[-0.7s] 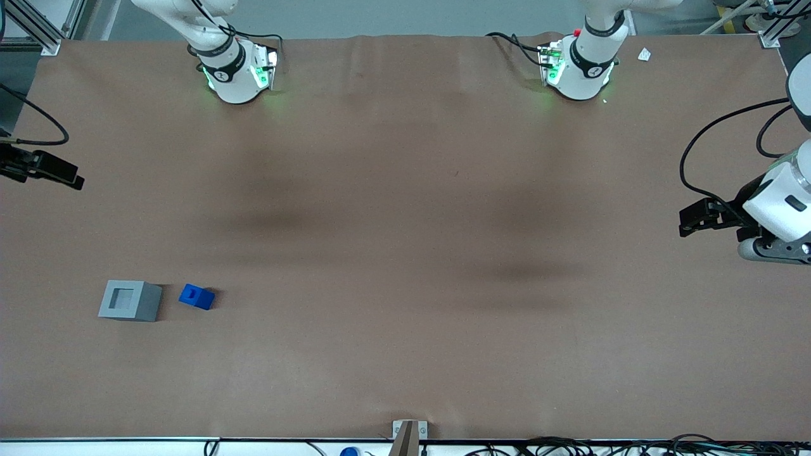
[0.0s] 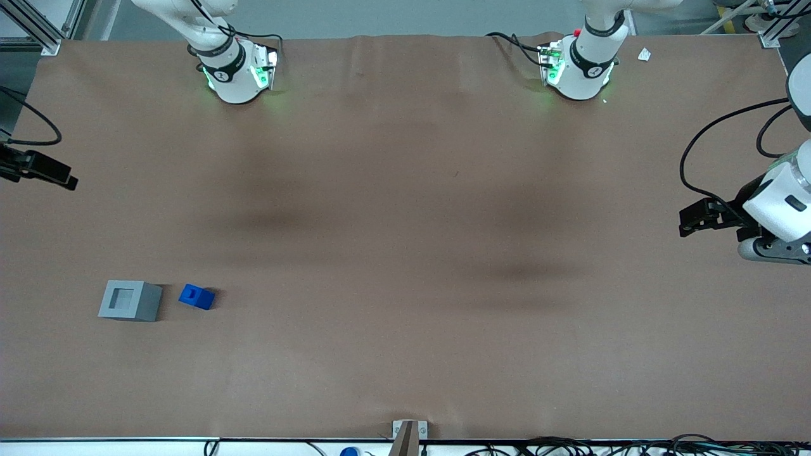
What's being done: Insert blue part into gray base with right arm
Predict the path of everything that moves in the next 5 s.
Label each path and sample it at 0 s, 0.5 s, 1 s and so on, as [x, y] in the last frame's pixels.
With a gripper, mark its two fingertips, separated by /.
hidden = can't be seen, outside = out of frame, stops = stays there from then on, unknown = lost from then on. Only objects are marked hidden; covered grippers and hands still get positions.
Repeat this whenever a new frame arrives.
blue block part: [196, 296] [196, 296] [196, 296] [196, 296] [196, 296] [192, 295] [183, 291] [160, 292] [120, 299] [114, 302] [112, 298]
gripper: [23, 178]/[75, 185] [44, 201]/[94, 205] [107, 271]/[146, 275] [155, 290]/[187, 299] [174, 288]/[204, 299] [184, 288]/[205, 296] [188, 288]/[204, 295] [137, 285]/[157, 288] [99, 293]/[119, 293] stops

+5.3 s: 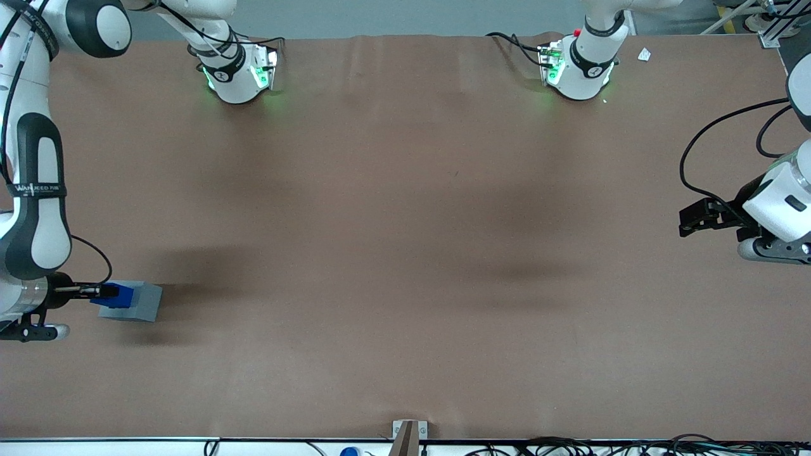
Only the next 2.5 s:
gripper: [97, 290]/[116, 290] [100, 290]/[119, 290] [87, 291]/[114, 293] [2, 248]/[48, 248] [4, 205]/[58, 204] [37, 186]/[90, 186]

